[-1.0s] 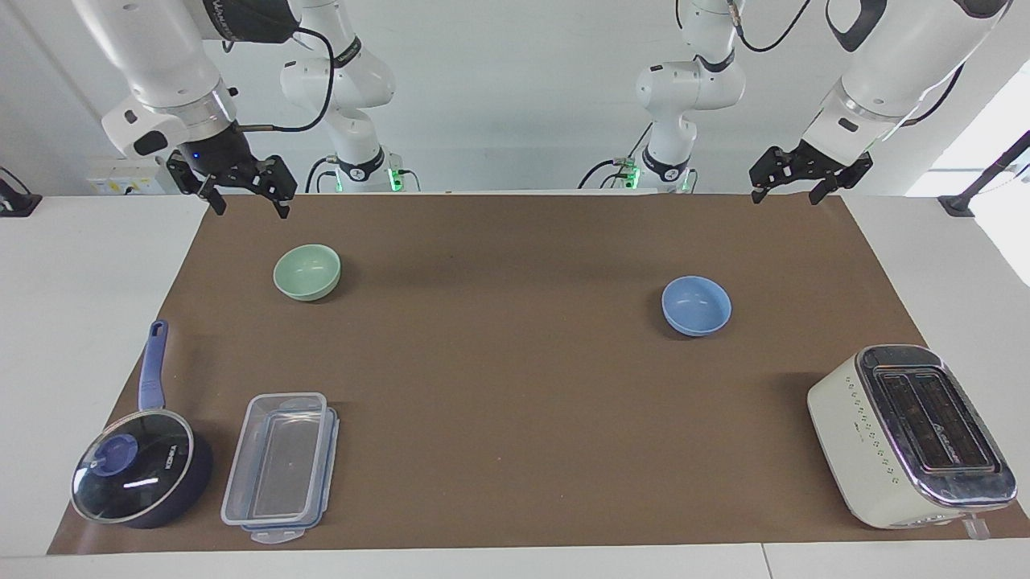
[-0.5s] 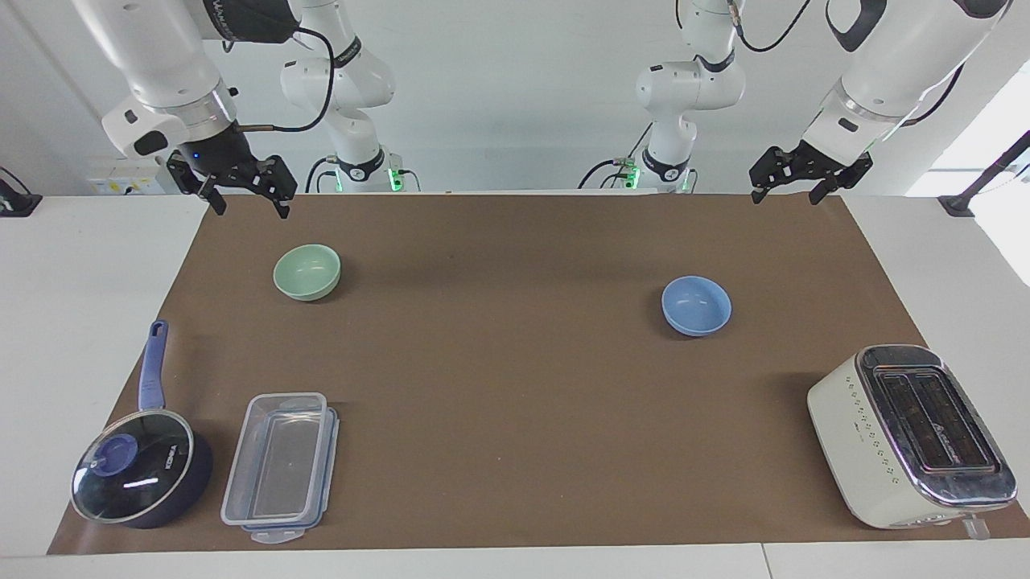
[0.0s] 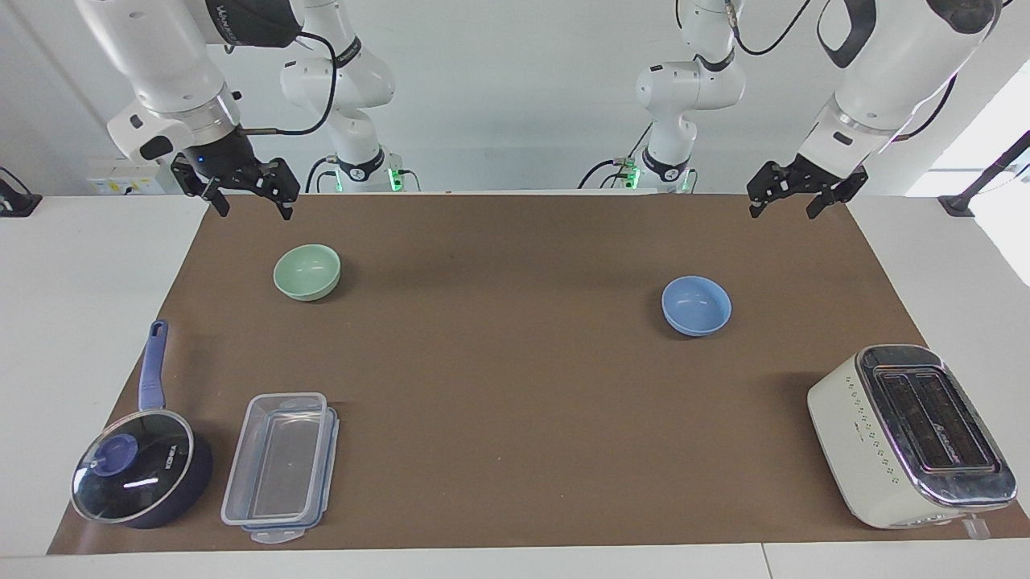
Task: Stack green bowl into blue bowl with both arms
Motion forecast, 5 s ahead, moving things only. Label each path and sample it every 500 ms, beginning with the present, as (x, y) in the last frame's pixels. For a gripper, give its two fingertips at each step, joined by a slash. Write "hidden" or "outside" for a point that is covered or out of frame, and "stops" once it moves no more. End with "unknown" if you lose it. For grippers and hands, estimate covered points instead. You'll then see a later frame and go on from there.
green bowl: (307, 272) (307, 272) (307, 272) (307, 272) (307, 272) (305, 272) (301, 272) (303, 270) (391, 262) (481, 259) (518, 271)
blue bowl: (695, 306) (695, 306) (695, 306) (694, 306) (690, 305) (628, 296) (522, 286) stops
robot's left gripper: (757, 213)/(810, 213) (719, 278)/(763, 279) (708, 294)/(744, 296) (707, 304)/(732, 306) (722, 307)/(723, 307) (635, 297)/(637, 297) (549, 286)/(550, 286) (542, 288)/(556, 287) (596, 281)/(639, 277) (744, 242)/(793, 242) (765, 192)/(818, 193)
robot's right gripper: (228, 212)/(286, 216) (229, 212)/(287, 216) (241, 237)/(289, 240) (243, 263)/(288, 261) (253, 272)/(295, 270) (271, 274)/(287, 273) (269, 275)/(271, 275) (268, 273)/(270, 273) (358, 262)/(360, 262) (449, 260)/(451, 260) (486, 277)/(488, 277)

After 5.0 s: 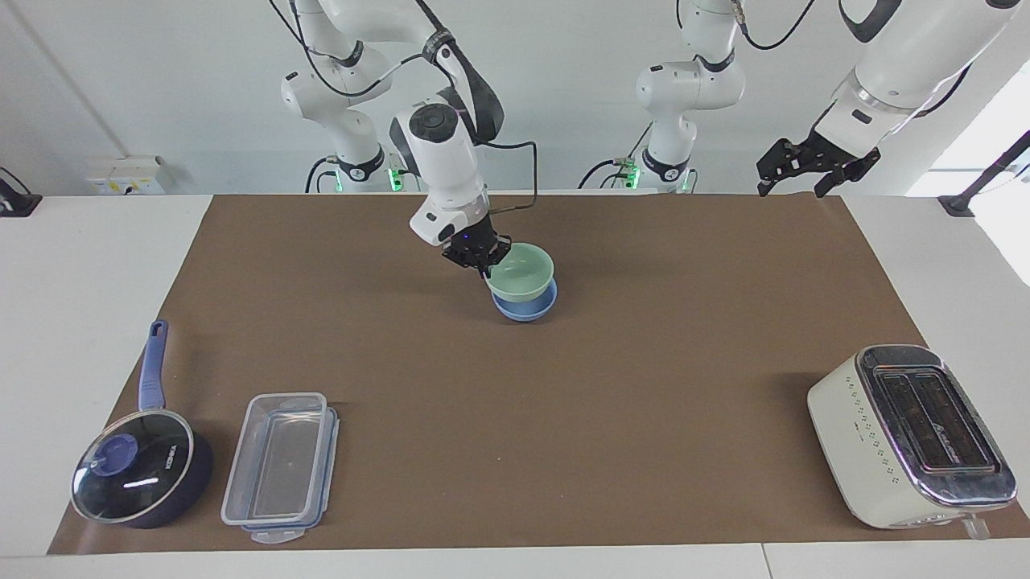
robot's left gripper: (765, 192)/(818, 193) (764, 192)/(817, 193) (764, 192)/(817, 193) (771, 193)/(823, 193) (768, 193)/(820, 193) (765, 192)/(818, 193) (765, 191)/(818, 192) (765, 191)/(818, 192) (771, 176)/(825, 176) (771, 166)/(825, 167) (761, 177)/(814, 177)
robot's right gripper: (487, 278)/(489, 277) (495, 281)/(497, 280) (492, 281)/(494, 281) (484, 281)/(504, 279) (429, 270)/(474, 267) (348, 273)/(394, 273) (293, 279)/(341, 283) (259, 274)/(310, 278) (236, 241)/(292, 245) (229, 215)/(286, 220) (229, 213)/(286, 218)

